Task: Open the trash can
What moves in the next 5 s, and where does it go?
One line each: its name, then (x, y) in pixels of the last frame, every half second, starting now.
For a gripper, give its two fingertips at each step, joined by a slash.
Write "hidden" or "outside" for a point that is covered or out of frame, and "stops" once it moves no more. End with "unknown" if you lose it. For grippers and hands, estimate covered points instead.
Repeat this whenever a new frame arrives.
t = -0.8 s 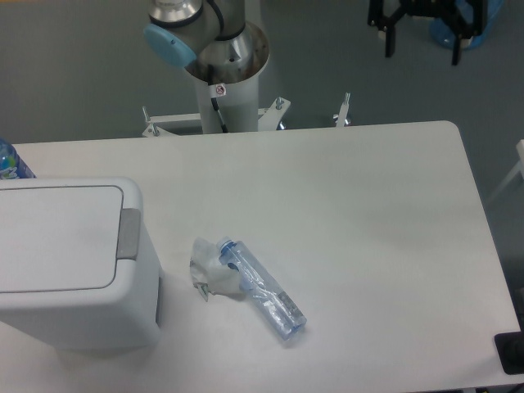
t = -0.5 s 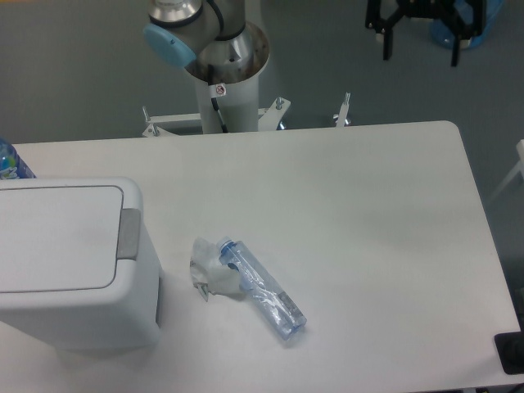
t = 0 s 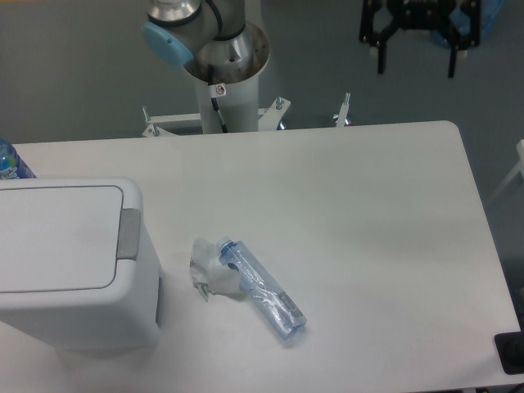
gripper: (441, 95)/(377, 90) (416, 143)/(349, 144) (363, 195)/(297, 197) (299, 218)/(235, 218) (261, 234)/(197, 229) (235, 248)/(169, 244) (204, 267)/(138, 261) (201, 268)/(136, 262) (197, 270)/(132, 263) stops

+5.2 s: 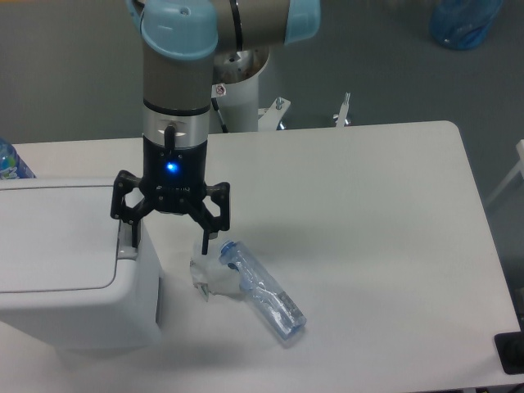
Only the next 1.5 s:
white trash can lid: (56, 238) (44, 225) hidden hidden
gripper: (197, 272)/(132, 265) (197, 274)/(133, 267) (198, 274)/(132, 267) (270, 262)/(202, 262)

